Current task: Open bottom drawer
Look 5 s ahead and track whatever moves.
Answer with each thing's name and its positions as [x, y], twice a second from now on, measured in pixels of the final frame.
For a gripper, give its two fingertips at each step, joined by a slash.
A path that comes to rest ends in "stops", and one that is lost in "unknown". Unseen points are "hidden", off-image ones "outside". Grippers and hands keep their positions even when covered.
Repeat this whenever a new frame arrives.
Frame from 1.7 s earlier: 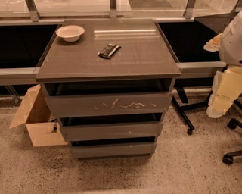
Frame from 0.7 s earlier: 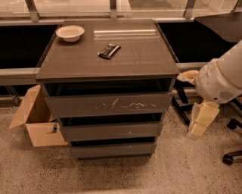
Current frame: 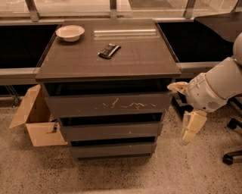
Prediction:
white gripper with yellow fingers: [168, 87]/[183, 143] [162, 99]/[176, 151] [154, 114]/[168, 161] [150, 118]/[164, 164] [145, 126]/[161, 169] [141, 133]/[158, 174] [139, 137]/[156, 176] [136, 141]/[154, 178] [135, 146]/[152, 180] [134, 148]/[150, 181] [133, 149]/[148, 181]

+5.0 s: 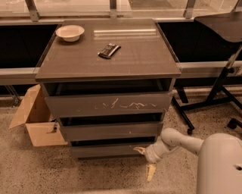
gray bottom drawer: [113, 149] [113, 149] [113, 149] [113, 149] [113, 149] [113, 149] [113, 149] [113, 150] [113, 153] [113, 156] [113, 156]
white gripper with yellow fingers: [133, 149]/[148, 181] [136, 148]/[150, 180] [138, 145]/[150, 178] [139, 143]/[150, 174] [138, 141]/[148, 171] [137, 140]/[145, 169] [136, 141]/[142, 167] [136, 143]/[138, 162] [136, 149]/[137, 159] [136, 153]/[138, 160] [136, 153]/[138, 160]

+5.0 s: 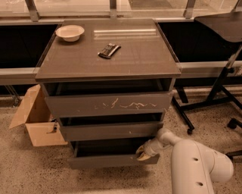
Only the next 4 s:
gray bottom drawer: [113, 156] [113, 155] [113, 155] [113, 155] [113, 155] [113, 156] [113, 160] [113, 164] [113, 163]
white gripper with yellow fingers: [136, 153]/[138, 160] [136, 151]/[138, 162] [136, 140]/[144, 170] [136, 142]/[143, 172] [134, 146]/[141, 175] [132, 153]/[138, 175] [130, 161]/[132, 169] [129, 164]/[135, 179] [129, 153]/[141, 185]

